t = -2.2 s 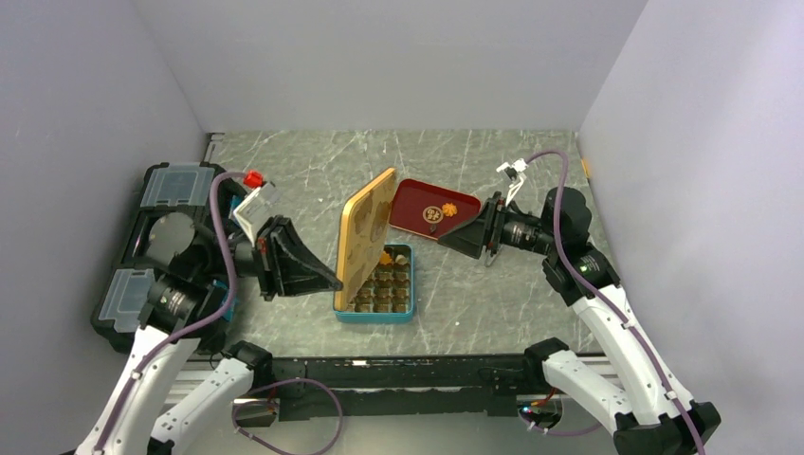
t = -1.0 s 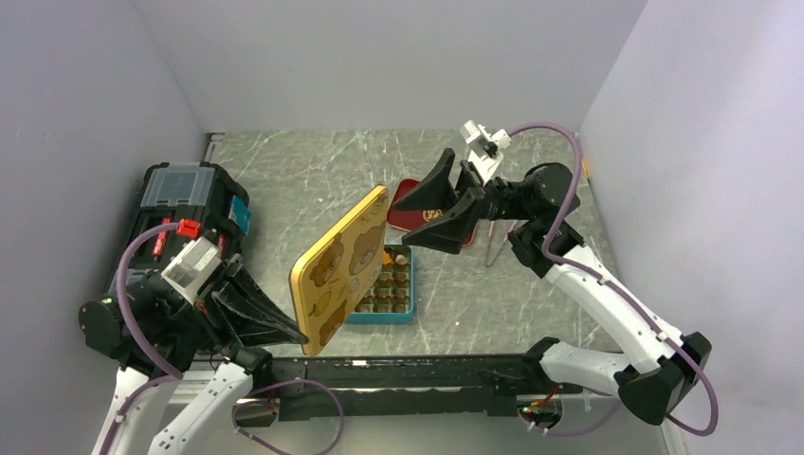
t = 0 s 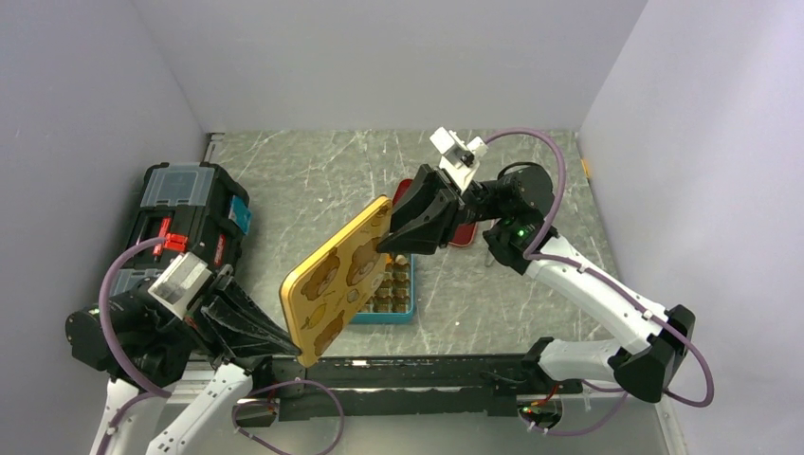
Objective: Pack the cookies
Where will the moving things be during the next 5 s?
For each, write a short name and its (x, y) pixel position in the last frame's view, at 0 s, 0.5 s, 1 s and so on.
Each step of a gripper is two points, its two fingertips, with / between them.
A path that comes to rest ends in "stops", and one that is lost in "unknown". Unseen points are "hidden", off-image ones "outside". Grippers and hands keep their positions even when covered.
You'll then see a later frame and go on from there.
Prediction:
yellow bear-print tin lid: (338, 277) (342, 279) (344, 280) (358, 274) (375, 265) (385, 250) (381, 229) (373, 234) (366, 242) (363, 250) (368, 266)
robot's left gripper: (301, 345)/(301, 345) (305, 336)/(301, 346) (317, 308)/(310, 328) (328, 271)/(325, 292) (321, 220)/(331, 244) (283, 193)/(307, 211) (295, 232)/(318, 242) (310, 263)/(330, 271) (316, 273)/(334, 279) (315, 274)/(333, 278) (318, 284)/(336, 285)
robot's right gripper: (376, 246)/(370, 234) (385, 252)/(379, 241) (398, 260)/(394, 253) (401, 263)/(398, 257) (403, 262)/(401, 257) (396, 244)/(396, 240) (388, 212)/(389, 211) (392, 211)/(393, 211) (389, 223)/(389, 224) (384, 229)/(384, 230) (390, 246)/(390, 247)

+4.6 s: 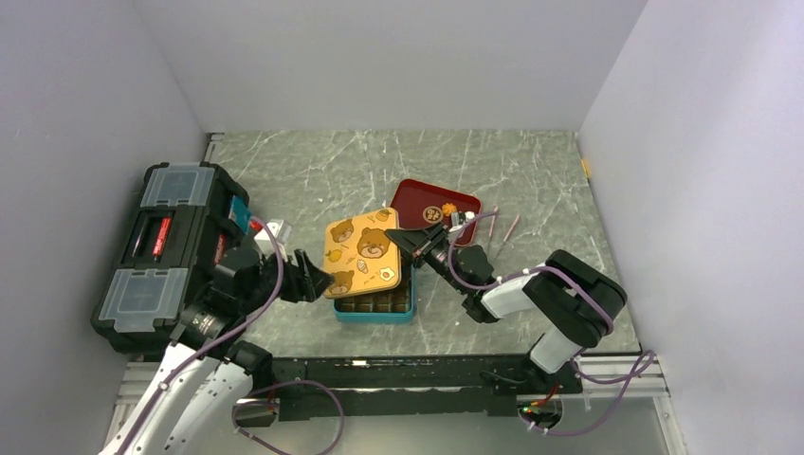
yellow bear-print tin lid: (363, 253) (369, 271) (368, 271) (369, 271) (373, 272) (375, 274) (375, 273) (375, 272) (378, 275) stops
robot's left gripper: (314, 274)/(333, 277) (318, 283)/(336, 284) (319, 283)/(337, 283) (330, 289)/(346, 289) (339, 287)/(353, 288) (341, 292)/(355, 292) (341, 292)/(355, 292) (343, 291)/(356, 291) stops
robot's right gripper: (385, 231)/(385, 232) (390, 248)/(390, 249) (389, 251)/(389, 253) (392, 251)/(392, 253) (397, 251)/(397, 253) (399, 252)/(399, 255) (402, 249)/(402, 255) (409, 245)/(412, 252) (411, 253)/(416, 260) (416, 255)/(423, 263) (419, 254)/(427, 262)

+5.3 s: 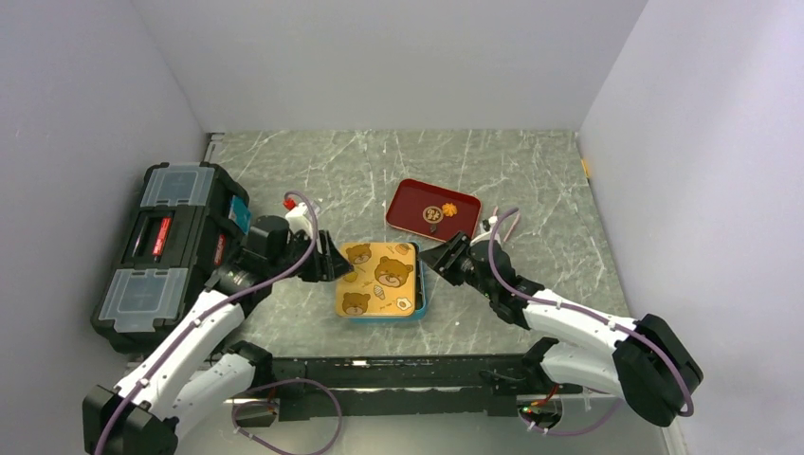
robot's left gripper: (337, 266)/(352, 267) (326, 295)/(341, 293) (333, 300)/(347, 297) (339, 298)/(353, 296) (344, 292)/(357, 289) (347, 290)/(360, 287) (350, 288)/(363, 286) (340, 258)/(356, 257) (342, 264)/(357, 262) stops
robot's right gripper: (420, 253)/(429, 261) (421, 255)/(431, 262) (421, 259)/(430, 266) (417, 264)/(428, 270) (412, 262)/(424, 269) (412, 260)/(424, 266) (414, 245)/(425, 249) (412, 248)/(415, 249) (411, 250)/(414, 251) stops

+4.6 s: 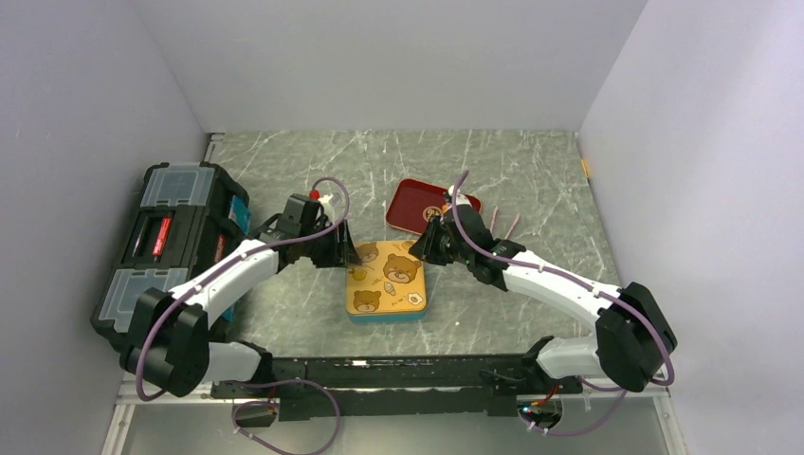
robot's left gripper: (346, 263)/(361, 262) (349, 263)/(363, 262) (352, 265)/(366, 264) (354, 263)/(367, 262) (359, 243)/(359, 243) (364, 253)/(364, 253) (363, 254)/(363, 254) (350, 237)/(358, 238) (317, 226)/(340, 232) (284, 252)/(319, 258) (282, 258)/(316, 264)
robot's right gripper: (410, 250)/(414, 251) (415, 259)/(415, 259) (407, 268)/(407, 268) (409, 268)/(409, 268) (409, 268)/(409, 268) (409, 269)/(409, 269) (409, 269)/(409, 269) (409, 260)/(425, 260) (428, 246)/(463, 243) (458, 256)/(492, 256) (463, 268)/(496, 269)

